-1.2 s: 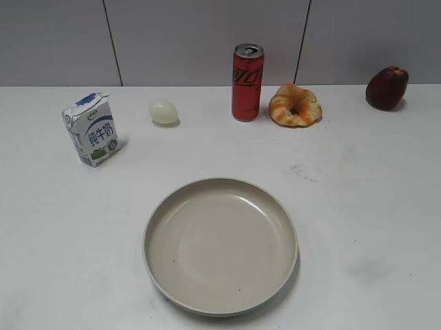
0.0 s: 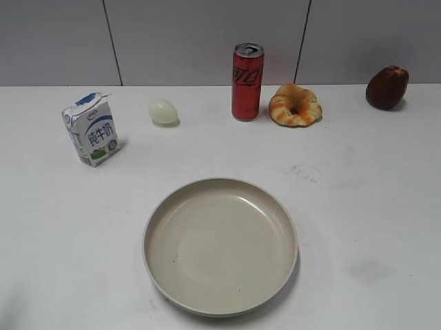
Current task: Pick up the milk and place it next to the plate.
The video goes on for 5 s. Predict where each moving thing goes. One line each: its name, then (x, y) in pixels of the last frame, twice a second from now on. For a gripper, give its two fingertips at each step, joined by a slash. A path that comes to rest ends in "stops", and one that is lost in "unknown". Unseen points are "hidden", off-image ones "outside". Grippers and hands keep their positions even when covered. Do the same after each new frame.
white and blue milk carton: (91, 130) (91, 130) (91, 130) (91, 130) (91, 130) (97, 124) (137, 104) (226, 122) (214, 151) stops
black robot gripper: outside outside outside (97, 90)/(91, 78) (98, 120)/(90, 106) (103, 140)/(95, 124) (138, 120)/(133, 104) (221, 139)/(222, 123) (199, 150)/(201, 132) (144, 72)/(146, 59) (102, 13)/(105, 4)

